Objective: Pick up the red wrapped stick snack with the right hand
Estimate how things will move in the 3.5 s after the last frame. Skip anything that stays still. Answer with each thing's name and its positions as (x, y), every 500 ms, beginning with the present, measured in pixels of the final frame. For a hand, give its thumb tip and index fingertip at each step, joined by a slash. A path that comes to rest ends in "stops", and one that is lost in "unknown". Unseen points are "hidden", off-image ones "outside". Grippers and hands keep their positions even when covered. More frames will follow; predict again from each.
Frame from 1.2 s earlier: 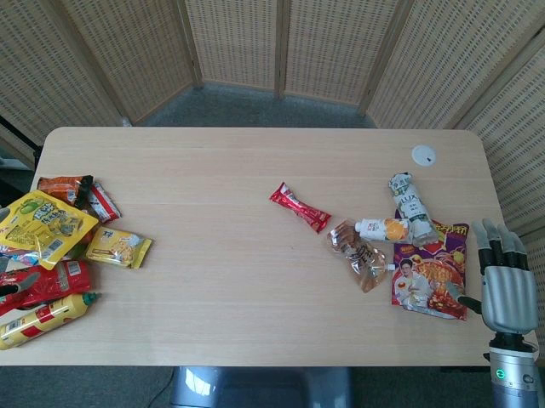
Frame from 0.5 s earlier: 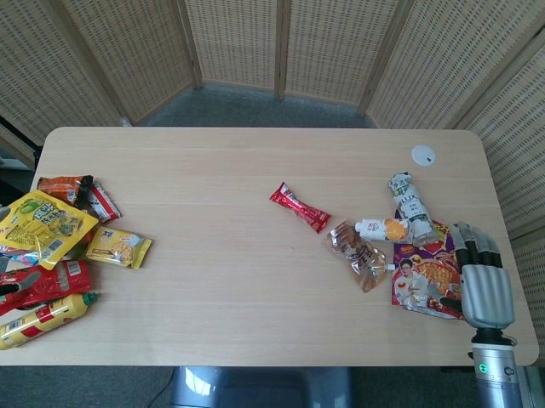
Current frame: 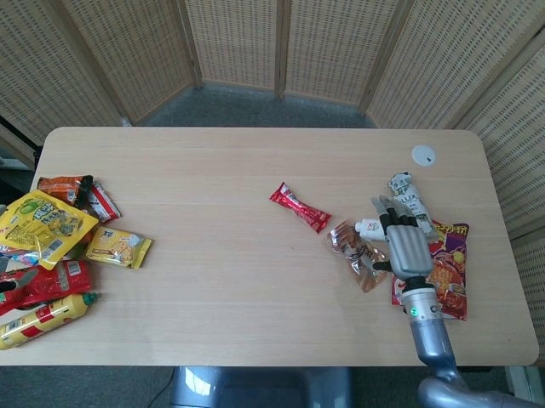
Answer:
red wrapped stick snack: (301, 207) (301, 207) (301, 207) (301, 207) (299, 210) (298, 211) (297, 201) (282, 186)
right robot hand: (364, 261)/(374, 199) (307, 237)/(315, 183) (294, 235)/(303, 187) (298, 226)/(310, 181) (292, 226)/(301, 195) (294, 221)/(303, 207) (292, 212)/(302, 202) (278, 200)/(289, 189)

